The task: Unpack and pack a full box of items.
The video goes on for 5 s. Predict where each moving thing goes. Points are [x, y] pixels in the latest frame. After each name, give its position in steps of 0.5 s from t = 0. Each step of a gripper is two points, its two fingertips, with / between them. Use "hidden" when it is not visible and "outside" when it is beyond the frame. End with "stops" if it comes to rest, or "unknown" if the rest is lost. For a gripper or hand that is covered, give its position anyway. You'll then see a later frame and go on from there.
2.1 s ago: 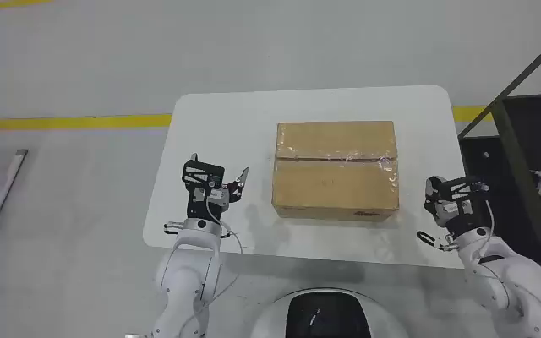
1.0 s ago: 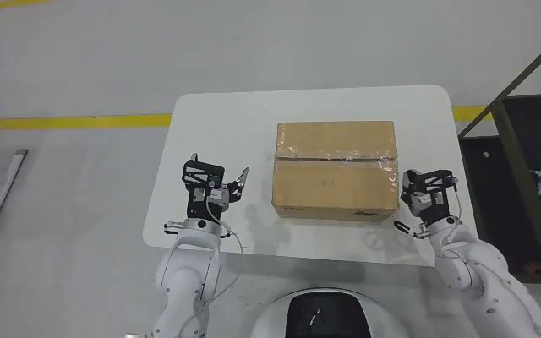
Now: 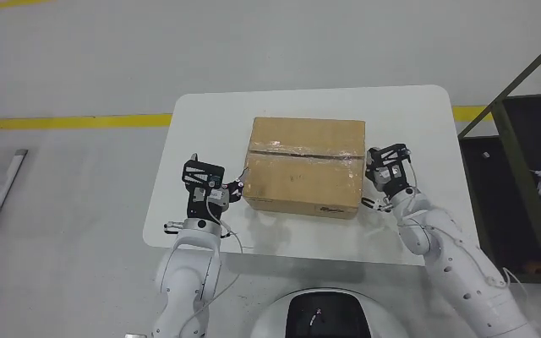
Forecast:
clear packing tape strip: [306, 155] [299, 154] [298, 154] [298, 154] [298, 154] [298, 154] [298, 154] [298, 154] [292, 153] [264, 151] [230, 140]
robot's left gripper: [191, 157]/[251, 171] [232, 140]/[291, 169] [249, 135]/[306, 170] [309, 148]/[356, 194] [322, 143]/[366, 189] [315, 139]/[351, 186] [318, 130]/[332, 176] [325, 140]/[329, 165] [326, 150]/[327, 151] [278, 126]/[278, 126] [208, 113]/[209, 113]
robot's right gripper: [368, 152]/[368, 151] [363, 148]/[363, 148] [400, 162]/[400, 162] [406, 167]/[407, 167] [416, 171]/[417, 170] [413, 173]/[413, 173] [415, 171]/[416, 171] [416, 170]/[417, 170] [416, 170]/[416, 170] [411, 168]/[411, 168] [404, 167]/[405, 166]

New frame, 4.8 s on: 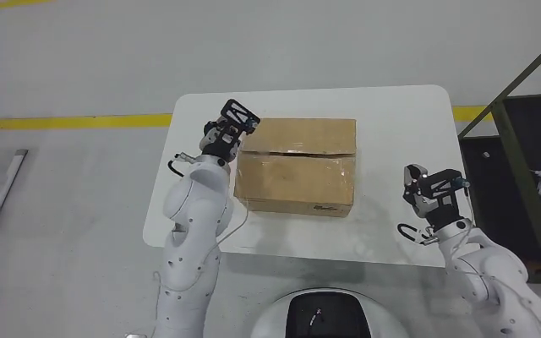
clear packing tape strip: [239, 146] [216, 132] [207, 137] [199, 144] [193, 141] [188, 132] [179, 126] [172, 121] [178, 139] [182, 139] hidden
robot's left gripper: [230, 116]/[230, 117] [185, 111]/[185, 111] [161, 116]/[162, 116] [117, 125]/[168, 144] [103, 136]/[164, 140] [109, 137]/[164, 127] [110, 131]/[159, 117] [103, 127]/[150, 110] [98, 127]/[153, 116] [136, 106]/[198, 119] [261, 117]/[305, 155]
robot's right gripper: [406, 167]/[406, 167] [404, 167]/[404, 166] [401, 167]/[402, 167] [401, 168]/[402, 168] [396, 159]/[397, 159] [344, 168]/[344, 167] [337, 172]/[337, 172] [338, 171]/[339, 171] [341, 168]/[341, 168] [352, 156]/[353, 155] [396, 149]/[397, 149]

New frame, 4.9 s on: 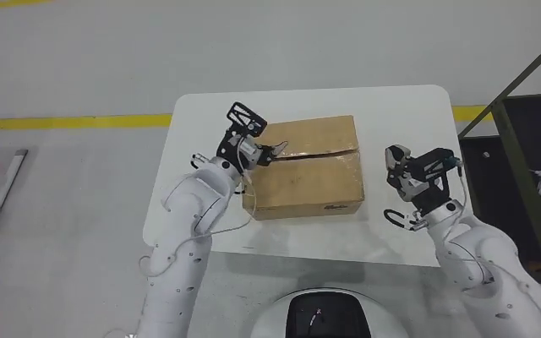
brown cardboard box: [302, 168] [302, 168] [302, 168] [302, 168] [302, 168] [308, 184] [312, 191] [313, 182] stops
clear packing tape strip: hidden hidden [219, 184] [218, 184] [218, 184] [217, 190] [215, 194] stops
robot's left gripper: [242, 112]/[289, 147] [289, 129]/[319, 175] [289, 118]/[309, 166] [288, 115]/[298, 160] [295, 139]/[295, 140] [303, 151]/[303, 151] [309, 135]/[314, 156] [323, 76]/[330, 131] [322, 84]/[327, 135] [314, 84]/[326, 134] [297, 100]/[333, 150]
robot's right gripper: [387, 148]/[387, 148] [411, 156]/[411, 156] [413, 157]/[413, 157] [413, 157]/[413, 157] [414, 157]/[414, 157] [420, 154]/[420, 154] [424, 153]/[425, 153] [433, 155]/[434, 155] [431, 159]/[432, 159] [428, 159]/[428, 159] [411, 170]/[414, 168]

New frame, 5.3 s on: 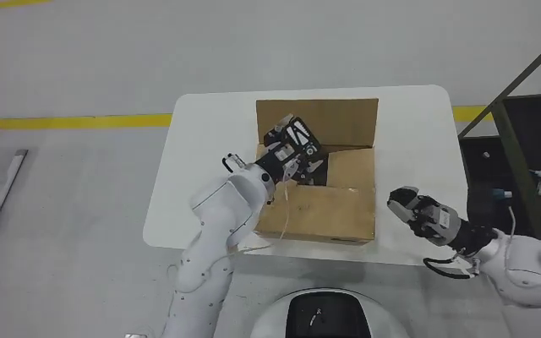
brown cardboard box: [313, 177] [313, 177] [313, 177] [310, 178] [310, 179] [309, 182] [309, 170] [309, 166] [310, 168] stops
robot's left gripper: [284, 114]/[322, 164] [281, 120]/[318, 171] [259, 120]/[302, 164] [257, 119]/[298, 163] [256, 121]/[295, 166] [248, 117]/[289, 160] [247, 105]/[290, 149] [278, 116]/[310, 166] [299, 132]/[320, 189] [316, 149]/[330, 210] [307, 162]/[324, 223]
robot's right gripper: [386, 204]/[391, 189] [385, 222]/[402, 178] [363, 224]/[380, 183] [357, 231]/[369, 190] [353, 234]/[360, 195] [347, 211]/[348, 210] [363, 180]/[363, 180] [365, 186]/[365, 185] [370, 205]/[392, 162] [405, 191]/[429, 146] [371, 203]/[371, 201]

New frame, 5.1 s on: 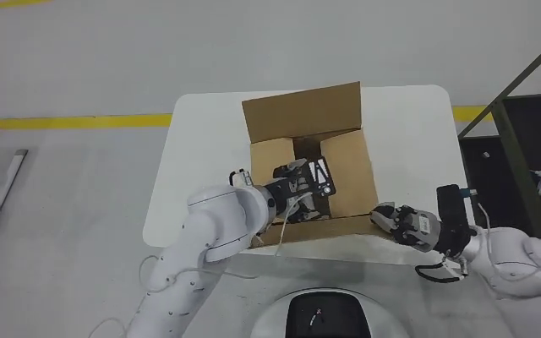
brown cardboard box: [310, 172] [312, 177] [313, 179] [309, 179] [305, 179] [303, 179] [303, 179] [300, 178] stops
small white spray bottle: [306, 194] [306, 194] [306, 194] [304, 194] [301, 194] [298, 194] [297, 194] [294, 192] stops
robot's left gripper: [297, 158]/[317, 217] [285, 146]/[314, 200] [283, 140]/[317, 190] [283, 140]/[317, 190] [278, 149]/[311, 195] [263, 154]/[291, 199] [266, 166]/[279, 184] [254, 156]/[268, 172] [199, 119]/[243, 159] [158, 130]/[208, 163] [166, 148]/[210, 179]
robot's right gripper: [368, 212]/[368, 211] [361, 233]/[361, 233] [399, 192]/[400, 192] [379, 202]/[379, 202] [363, 213]/[363, 212] [367, 214]/[367, 214] [365, 186]/[365, 185] [335, 198]/[335, 198] [337, 195]/[337, 194] [341, 190]/[342, 190] [342, 189]/[343, 189]

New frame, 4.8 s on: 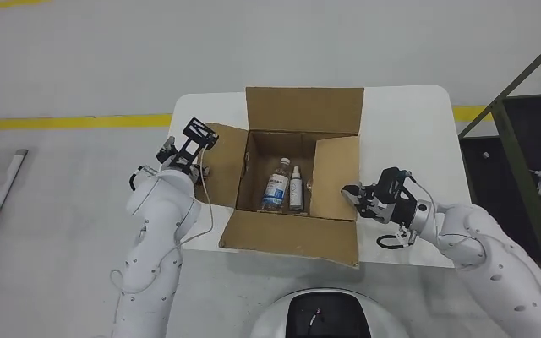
robot's left gripper: [163, 141]/[210, 173] [167, 149]/[212, 180] [167, 115]/[219, 153] [285, 146]/[330, 186] [307, 161]/[348, 201] [303, 178]/[339, 184] [305, 185]/[336, 181] [323, 185]/[347, 175] [353, 170]/[381, 171] [390, 190]/[428, 205] [396, 195]/[435, 213]
robot's right gripper: [342, 189]/[342, 189] [343, 188]/[344, 187] [374, 166]/[374, 166] [408, 176]/[408, 176] [397, 191]/[398, 191] [374, 197]/[374, 197] [366, 200]/[366, 200] [369, 195]/[369, 195] [409, 176]/[426, 166] [457, 152]/[463, 147] [412, 151]/[420, 146]

